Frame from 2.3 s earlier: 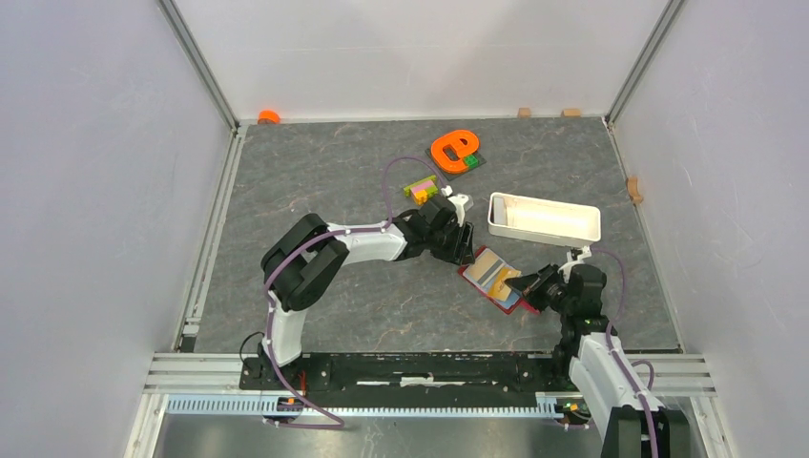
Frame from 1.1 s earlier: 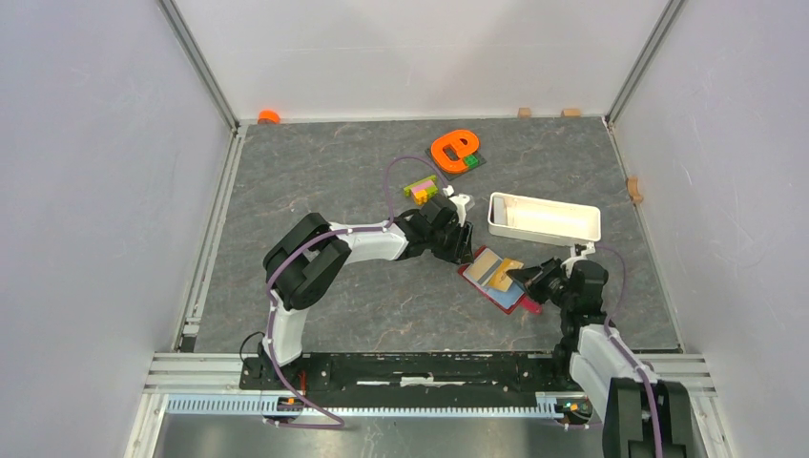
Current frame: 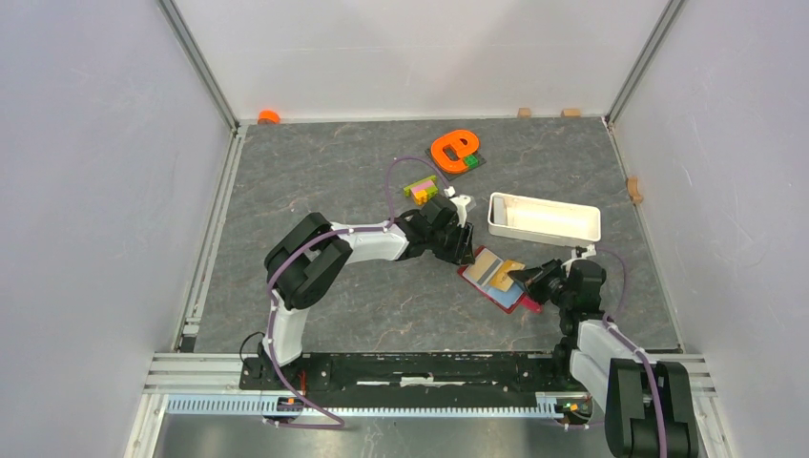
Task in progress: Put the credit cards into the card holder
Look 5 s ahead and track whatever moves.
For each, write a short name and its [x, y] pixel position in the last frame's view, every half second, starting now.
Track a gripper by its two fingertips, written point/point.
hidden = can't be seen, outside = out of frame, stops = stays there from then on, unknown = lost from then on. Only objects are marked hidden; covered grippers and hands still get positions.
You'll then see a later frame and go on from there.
red card holder: [494, 280] [495, 280] [496, 279] [491, 279] [484, 283] [477, 287] [473, 290] [472, 290] [474, 290] [488, 291] [502, 293]
gold credit card: [506, 275] [507, 272] [505, 275] [500, 276] [491, 282] [482, 287] [474, 290] [470, 288] [469, 287] [485, 289] [499, 293]
robot's left gripper: [464, 258]/[474, 262] [464, 258]/[474, 262] [463, 272]/[471, 275] [444, 288]/[456, 291] [426, 283]/[441, 286] [436, 287]/[448, 288] stops
robot's right gripper: [509, 272]/[509, 272] [510, 267]/[510, 267] [509, 271]/[509, 271] [502, 275]/[502, 275] [483, 281]/[483, 281] [479, 287]/[479, 287] [478, 288]/[478, 288] [471, 288]/[471, 288] [468, 284]/[474, 285] [477, 282]/[492, 285] [488, 286]/[511, 287]

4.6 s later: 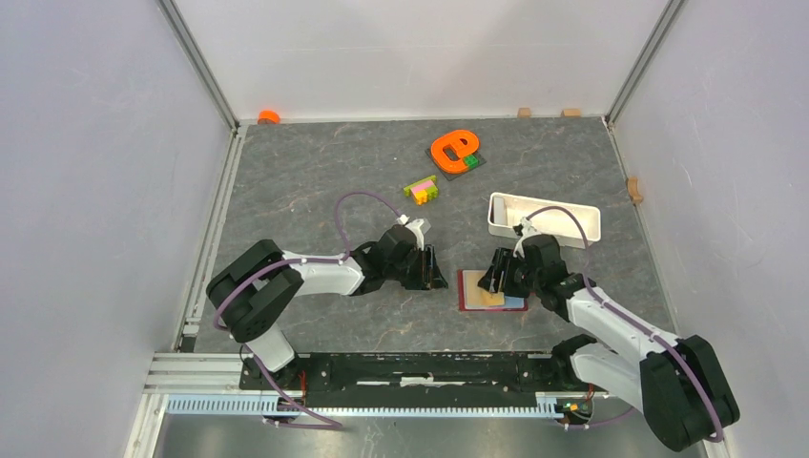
gold credit card: [489, 290] [502, 294] [497, 292] [486, 292] [477, 291] [475, 291] [475, 291] [472, 292] [465, 294] stops
robot's left gripper: [437, 285]/[447, 285] [440, 287]/[450, 288] [452, 296]/[461, 297] [463, 294]/[468, 294] [462, 292]/[466, 293] [443, 288]/[456, 289] [442, 290]/[455, 291] [441, 289]/[455, 290] [436, 283]/[449, 284] [425, 278]/[437, 278] [417, 279]/[430, 279]
robot's right gripper: [480, 283]/[498, 285] [491, 285]/[516, 284] [495, 293]/[517, 292] [484, 294]/[499, 294] [471, 293]/[484, 292] [490, 261]/[524, 261] [540, 292]/[558, 298] [539, 288]/[539, 288] [521, 275]/[521, 275] [474, 282]/[474, 282] [517, 258]/[537, 259]

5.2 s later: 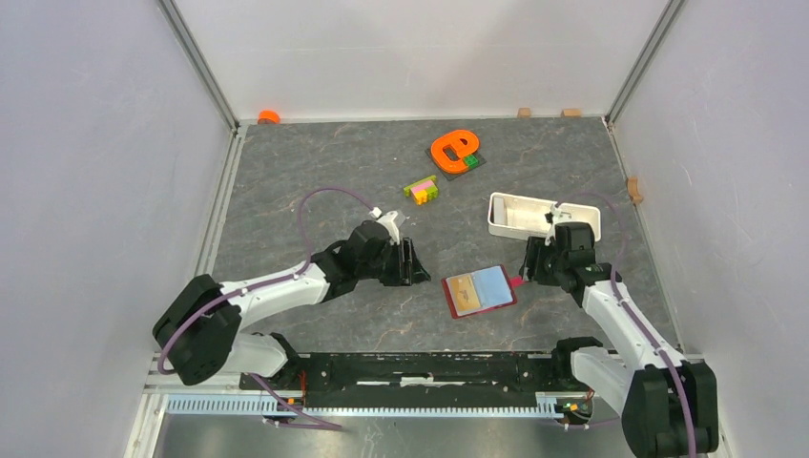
red card holder: [479, 291] [479, 291] [468, 293] [440, 305] [444, 277] [466, 251] [446, 271] [436, 279] [428, 275] [421, 285] [433, 287]
gold credit card: [464, 294] [464, 294] [453, 299] [428, 311] hidden hidden hidden hidden hidden hidden hidden
robot's left gripper: [416, 278]/[429, 278] [413, 276]/[427, 276] [407, 276]/[421, 276] [402, 275]/[416, 274] [384, 267]/[400, 265] [384, 246]/[399, 247] [381, 245]/[396, 246] [370, 234]/[385, 235] [366, 231]/[382, 232] [366, 231]/[381, 232] [372, 239]/[386, 239]
robot's right gripper: [520, 271]/[540, 273] [517, 274]/[526, 275] [508, 268]/[508, 268] [460, 284]/[460, 284] [450, 258]/[450, 258] [464, 253]/[464, 253] [438, 266]/[438, 266] [441, 255]/[441, 255] [425, 258]/[425, 258] [454, 266]/[454, 266] [447, 280]/[447, 280]

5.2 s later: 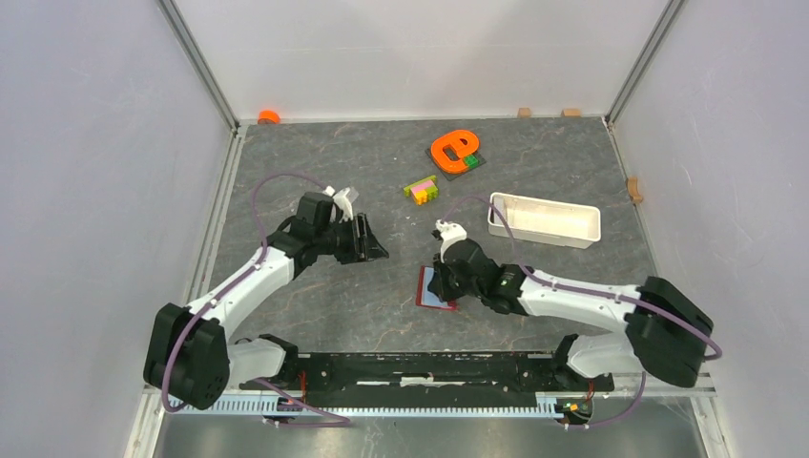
red card holder: [437, 288] [438, 287] [440, 286] [439, 286] [439, 286] [434, 288] [442, 275] [468, 245] [481, 272] [470, 284] [465, 287]
robot's left gripper: [374, 257]/[387, 254] [375, 257]/[388, 252] [379, 260]/[395, 255] [406, 279]/[425, 274] [417, 281]/[432, 277] [421, 286]/[424, 285] [417, 286]/[426, 283] [375, 235]/[401, 232] [357, 242]/[386, 244] [348, 248]/[377, 249] [387, 288]/[411, 286]
robot's right gripper: [431, 285]/[431, 285] [407, 294]/[414, 290] [428, 256]/[447, 245] [459, 286]/[472, 283] [452, 296]/[459, 295] [440, 297]/[446, 297] [438, 291]/[438, 291] [491, 249]/[491, 249] [498, 281]/[498, 281] [443, 290]/[464, 276] [484, 271]/[501, 265]

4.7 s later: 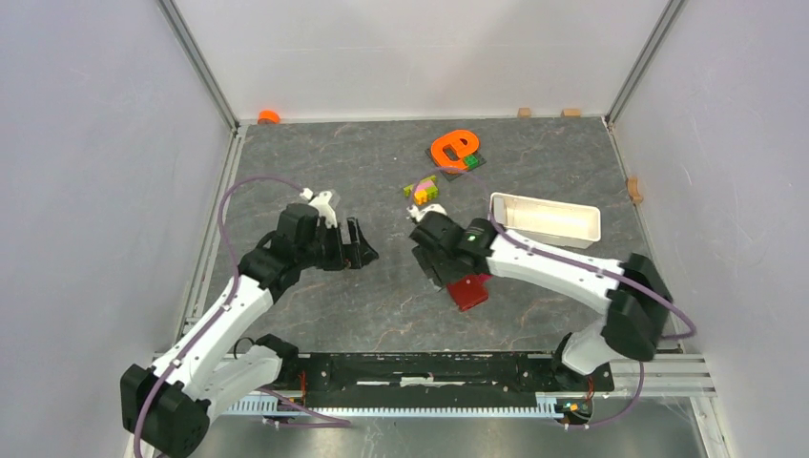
robot's left gripper: [350, 257]/[377, 255] [405, 292]/[427, 289] [427, 289]/[444, 284] [436, 284]/[452, 280] [441, 279]/[457, 275] [447, 275]/[459, 274] [448, 275]/[457, 275] [450, 274]/[457, 274] [450, 274]/[456, 274] [450, 274]/[455, 274] [436, 283]/[447, 282]
robot's right gripper: [440, 280]/[463, 266] [493, 270]/[507, 266] [494, 263]/[503, 261] [494, 267]/[496, 267] [491, 268]/[491, 268] [476, 276]/[476, 276] [471, 279]/[471, 279] stops

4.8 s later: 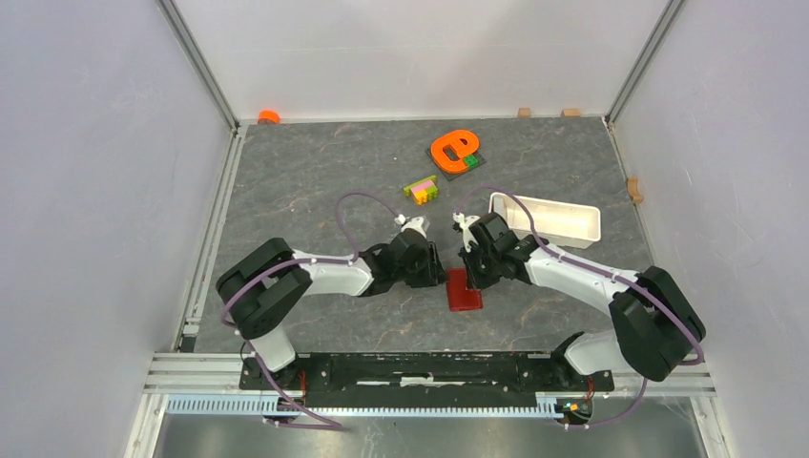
robot's left gripper: [437, 279]/[447, 278] [449, 287]/[456, 286] [450, 287]/[453, 287] [450, 287]/[452, 287] [451, 287]/[452, 287] [454, 290]/[455, 290] [455, 291]/[456, 291] [455, 291]/[456, 291] [454, 290]/[455, 290] [447, 288]/[449, 288] [444, 288]/[446, 288]

